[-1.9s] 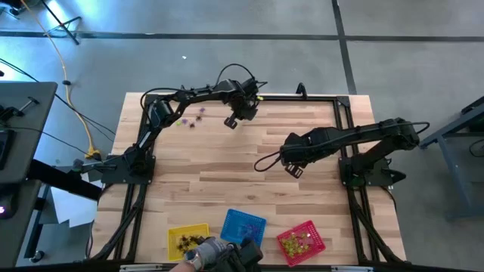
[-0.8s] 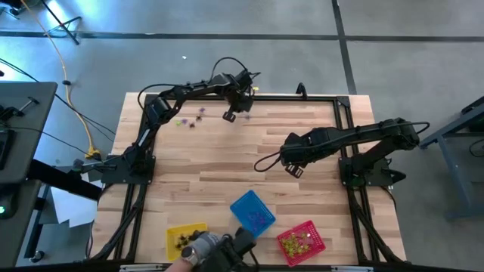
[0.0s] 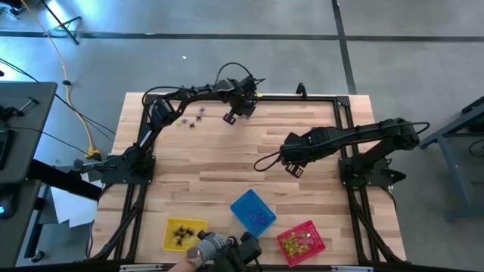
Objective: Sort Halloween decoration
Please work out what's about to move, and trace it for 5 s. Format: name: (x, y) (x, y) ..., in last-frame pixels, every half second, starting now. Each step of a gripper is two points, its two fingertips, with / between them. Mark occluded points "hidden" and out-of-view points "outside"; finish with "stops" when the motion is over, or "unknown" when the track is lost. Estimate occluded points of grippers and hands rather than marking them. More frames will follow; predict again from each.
robot's left gripper: (243, 113)/(243, 113) (245, 112)/(245, 112) (244, 112)/(244, 112) (246, 111)/(246, 111) (244, 113)/(244, 113) (245, 113)/(245, 113) (246, 112)/(246, 112) (245, 112)/(245, 112) (237, 116)/(237, 116) (237, 124)/(237, 124) (222, 122)/(222, 122)

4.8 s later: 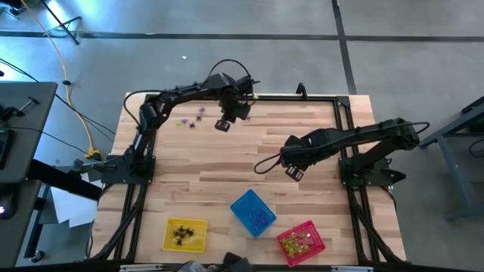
robot's left gripper: (233, 122)/(233, 122) (204, 128)/(204, 128) (197, 134)/(197, 134) stops
robot's right gripper: (298, 161)/(301, 156) (293, 161)/(296, 156) (265, 136)/(268, 132) (252, 122)/(255, 118) (248, 113)/(252, 111) (249, 115)/(252, 114) (248, 116)/(250, 115) (247, 117)/(249, 117) (244, 115)/(246, 114) (247, 114)/(249, 113) (246, 121)/(248, 120)

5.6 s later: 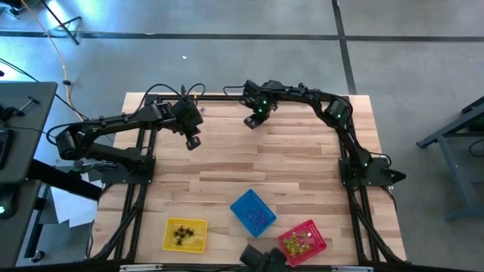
robot's left gripper: (199, 132)/(199, 132) (199, 132)/(199, 132) (199, 132)/(199, 132) (199, 132)/(199, 132) (199, 132)/(199, 132) (199, 132)/(199, 132) (199, 132)/(199, 132) (198, 133)/(198, 133) (200, 136)/(200, 136) (199, 142)/(199, 142) (199, 143)/(199, 143)
robot's right gripper: (257, 127)/(258, 126) (268, 139)/(269, 138) (265, 133)/(266, 132) (261, 126)/(265, 120) (263, 128)/(268, 122) (266, 128)/(268, 126) (267, 128)/(267, 128) (257, 165)/(257, 165) (251, 207)/(251, 207) (254, 211)/(254, 211) (256, 217)/(257, 210)

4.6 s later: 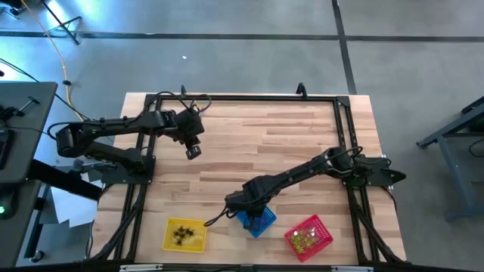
blue plastic basket: (253, 213) (253, 213) (253, 212) (256, 209) (262, 215) (252, 233) (246, 241) (243, 241) stops
purple toy spider: hidden hidden (256, 217) (259, 214) (266, 218) (256, 236) (249, 245) (246, 244) stops
robot's left gripper: (199, 142)/(199, 142) (199, 143)/(199, 143) (199, 143)/(199, 143) (199, 143)/(199, 143) (199, 143)/(199, 143) (199, 143)/(199, 143) (199, 143)/(199, 143) (199, 143)/(199, 143) (194, 145)/(194, 145) (184, 137)/(184, 137) (192, 123)/(192, 123)
robot's right gripper: (255, 212)/(255, 211) (255, 215)/(257, 209) (262, 196)/(263, 191) (261, 195)/(262, 190) (257, 198)/(258, 198) (247, 215)/(247, 215) (240, 225)/(240, 225) (239, 226)/(241, 221) (263, 205)/(265, 200) (252, 176)/(253, 172) (260, 166)/(261, 161)

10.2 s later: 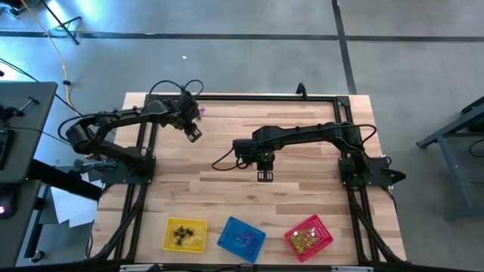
robot's left gripper: (191, 124)/(194, 128) (190, 131)/(193, 136) (189, 132)/(193, 137) (190, 132)/(190, 132) (189, 131)/(189, 131) (182, 149)/(182, 149) (188, 199)/(188, 199) (180, 233)/(180, 233) (182, 230)/(184, 233) (196, 218)/(197, 222) (184, 171)/(187, 175)
robot's right gripper: (265, 168)/(265, 163) (265, 168)/(265, 163) (263, 168)/(263, 163) (262, 168)/(262, 163) (262, 168)/(262, 163) (262, 168)/(262, 163) (262, 164)/(262, 159) (259, 153)/(260, 149) (256, 157)/(256, 153) (245, 158)/(246, 154) (238, 158)/(240, 154)

